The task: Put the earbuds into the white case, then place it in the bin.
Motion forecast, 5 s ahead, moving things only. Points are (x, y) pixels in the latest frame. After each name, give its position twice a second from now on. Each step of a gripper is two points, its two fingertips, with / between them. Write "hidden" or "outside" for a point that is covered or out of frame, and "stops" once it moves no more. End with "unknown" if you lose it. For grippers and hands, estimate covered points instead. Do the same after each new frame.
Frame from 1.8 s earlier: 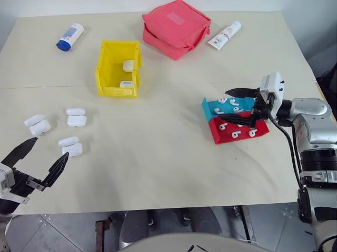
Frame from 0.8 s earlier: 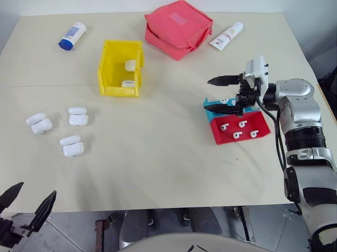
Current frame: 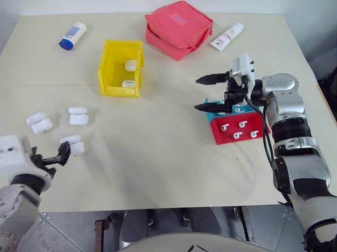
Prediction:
white earbud case: (73, 146) (73, 145) (73, 145) (73, 144) (72, 144) (72, 142) (107, 123) (150, 99) (172, 107) (184, 119) (186, 125)
blue tray: (231, 107) (232, 107) (234, 107) (235, 108) stops
left gripper: (35, 148)/(67, 142) (56, 144)/(86, 140) (56, 147)/(85, 144) (55, 150)/(84, 147) (56, 151)/(85, 148) (60, 149)/(84, 145) (98, 123)/(118, 131) (144, 91)/(161, 114) (169, 100)/(180, 124) (182, 112)/(191, 136) (183, 118)/(193, 142)
right gripper: (195, 82)/(194, 107) (195, 81)/(194, 107) (195, 81)/(194, 107) (195, 82)/(194, 107) (195, 82)/(194, 108) (195, 82)/(194, 108) (206, 84)/(199, 106) (220, 85)/(205, 105) (254, 110)/(240, 132) (265, 122)/(257, 144) (257, 125)/(251, 145)

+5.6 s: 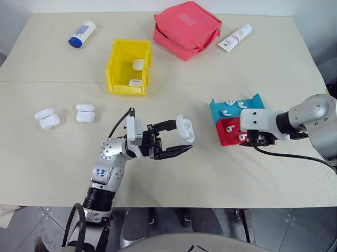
white earbud case: (185, 130) (184, 134) (184, 136) (184, 136) (180, 133) (175, 130) (175, 128) (173, 123) (175, 127) (178, 129) (181, 127)
white earbud: (243, 137) (243, 137) (244, 137) (245, 135) (236, 127) (208, 112) (185, 109) (180, 110) (176, 114) (177, 116) (181, 116)
left gripper: (183, 122)/(193, 146) (182, 126)/(192, 150) (181, 128)/(191, 152) (181, 128)/(191, 151) (178, 126)/(188, 150) (174, 122)/(182, 147) (173, 121)/(180, 146) (172, 116)/(180, 140) (174, 120)/(182, 145) (177, 121)/(185, 147) (180, 120)/(188, 144)
right gripper: (243, 127)/(240, 144) (243, 128)/(241, 142) (244, 129)/(242, 141) (245, 131)/(244, 137) (235, 124)/(233, 130) (207, 109)/(204, 116) (183, 104)/(181, 112) (177, 105)/(175, 114) (174, 109)/(172, 118) (174, 111)/(172, 120) (179, 111)/(177, 120)

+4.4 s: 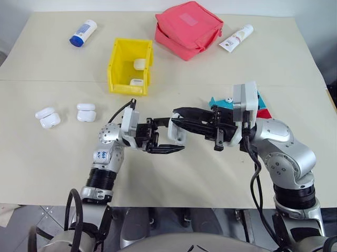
white earbud case: (177, 130) (181, 128) (182, 126) (178, 123) (175, 122) (174, 119) (174, 120) (175, 126) (175, 125) (174, 122) (176, 120)
white earbud: (176, 115) (180, 117) (183, 114) (183, 113) (180, 112) (173, 112) (169, 112) (171, 113) (175, 107) (175, 108) (181, 112)
left gripper: (177, 122)/(185, 148) (180, 120)/(188, 145) (181, 118)/(190, 142) (177, 116)/(185, 140) (175, 114)/(183, 138) (173, 111)/(182, 136) (173, 112)/(183, 136) (174, 118)/(185, 143) (174, 117)/(183, 142) (173, 114)/(182, 139) (175, 112)/(184, 137)
right gripper: (173, 111)/(171, 120) (179, 111)/(176, 121) (182, 109)/(179, 118) (181, 108)/(178, 117) (178, 107)/(175, 116) (170, 106)/(168, 115) (166, 107)/(164, 116) (169, 108)/(166, 117) (173, 102)/(170, 111) (174, 103)/(171, 111) (179, 107)/(176, 115)

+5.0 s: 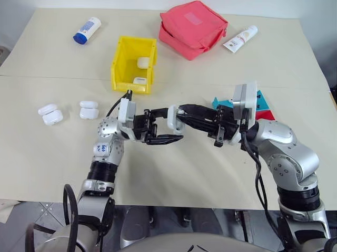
white earbud case: (176, 120) (176, 119) (175, 119) (175, 120) (176, 118) (177, 114) (178, 115) (180, 115) (182, 116) (185, 120) (186, 123)
white earbud: (181, 112) (180, 112) (179, 112) (178, 114) (180, 112) (182, 109) (182, 109) (183, 110) (185, 111) (188, 114) (189, 117)
left gripper: (175, 112)/(184, 137) (174, 111)/(183, 136) (173, 110)/(183, 135) (173, 112)/(182, 136) (174, 110)/(183, 134) (176, 106)/(185, 130) (177, 107)/(186, 130) (177, 108)/(188, 131) (179, 109)/(191, 132) (182, 111)/(193, 135) (183, 114)/(194, 139)
right gripper: (179, 107)/(176, 115) (178, 106)/(175, 119) (177, 106)/(174, 122) (211, 97)/(206, 111) (260, 110)/(247, 125) (302, 126)/(280, 144) (267, 103)/(254, 115) (246, 96)/(241, 101) (244, 97)/(240, 102) stops

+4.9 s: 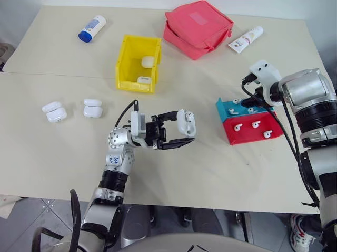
white earbud case: (186, 123) (183, 123) (180, 123) (177, 122) (177, 118) (179, 117) (179, 118) (179, 119) stops
white earbud: (190, 117) (186, 117) (183, 117) (181, 116) (181, 111) stops
white earbud: hidden hidden hidden (222, 97) (196, 112) (182, 117) (180, 121) (181, 122) (181, 124) stops
left gripper: (184, 114)/(195, 139) (181, 115)/(192, 139) (178, 115)/(188, 139) (175, 114)/(185, 138) (175, 109)/(184, 134) (178, 109)/(187, 133) (178, 109)/(187, 134) (178, 110)/(186, 135) (178, 111)/(184, 136) stops
right gripper: (244, 100)/(241, 103) (238, 97)/(235, 101) (233, 93)/(229, 99) (222, 94)/(219, 101) (195, 107)/(192, 116) (182, 113)/(178, 122) (180, 116)/(177, 124) (181, 115)/(178, 126) (183, 115)/(180, 127) (185, 114)/(182, 129) (192, 107)/(187, 121)

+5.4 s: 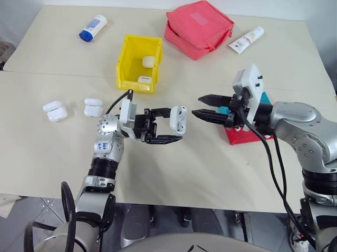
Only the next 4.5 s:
white earbud case: (178, 120) (179, 121) (178, 120) (178, 121) (177, 118) (176, 104) (175, 89) (139, 48) (139, 54) (152, 61)
white earbud: (183, 111) (185, 111) (183, 113) (181, 116) (181, 119) hidden hidden hidden hidden hidden
left gripper: (177, 112)/(183, 138) (178, 113)/(184, 138) (177, 112)/(183, 136) (177, 112)/(182, 137) (176, 109)/(181, 133) (174, 94)/(180, 117) (171, 79)/(179, 102) (132, 43)/(149, 57) (131, 45)/(149, 59) (141, 45)/(161, 62)
right gripper: (198, 99)/(192, 112) (192, 91)/(185, 104) (189, 93)/(183, 107) (190, 89)/(184, 104) (193, 83)/(187, 97) (197, 84)/(194, 92) (202, 85)/(201, 88) (219, 88)/(212, 107) (222, 85)/(212, 109) (223, 85)/(212, 109)

